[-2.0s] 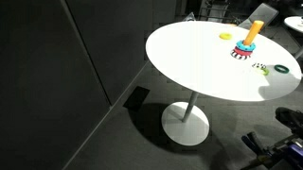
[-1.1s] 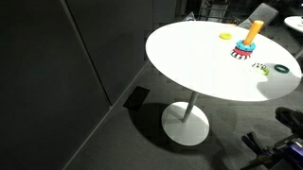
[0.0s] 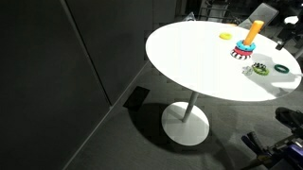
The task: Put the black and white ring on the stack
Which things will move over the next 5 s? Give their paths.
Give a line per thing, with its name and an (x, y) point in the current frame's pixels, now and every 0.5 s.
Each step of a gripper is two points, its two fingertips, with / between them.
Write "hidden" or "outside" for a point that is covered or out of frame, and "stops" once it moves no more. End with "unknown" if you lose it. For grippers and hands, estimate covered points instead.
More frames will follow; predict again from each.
small black and white ring: (259, 66) (259, 66) (259, 66) (259, 66) (259, 66) (260, 66) (261, 66) (262, 62) (268, 46) (276, 30) (277, 19)
black robot gripper: (278, 49)/(298, 47) (268, 54)/(288, 52) (263, 57)/(282, 55) (258, 61)/(277, 59) (255, 63)/(273, 61) (253, 65)/(271, 64) (254, 67)/(269, 66) (256, 63)/(268, 62) (262, 48)/(275, 47) (269, 31)/(282, 30) (271, 20)/(284, 19)

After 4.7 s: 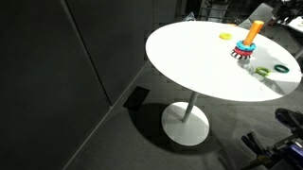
small black and white ring: (279, 21) (275, 17) (271, 13) (267, 15) (263, 18) (261, 18) (261, 19) (261, 19) (261, 19) (259, 21) (257, 24)
black robot gripper: (273, 22)/(286, 22) (269, 17)/(282, 17) (265, 13)/(278, 13) (261, 16)/(274, 16) (257, 18)/(270, 18) (254, 19)/(267, 19) (254, 19)/(267, 19) (255, 19)/(267, 19) (254, 20)/(267, 20) (253, 21)/(266, 21) (252, 22)/(266, 22)

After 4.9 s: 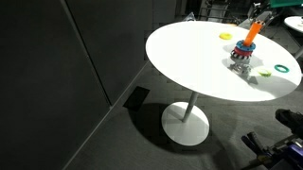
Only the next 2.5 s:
small black and white ring: (258, 22) (254, 30) (250, 38) (248, 43) stops
black robot gripper: (252, 22)/(265, 22) (253, 22)/(268, 22) (255, 21)/(271, 22) (261, 18)/(280, 19) (280, 10)/(298, 10) (296, 9)/(301, 10)

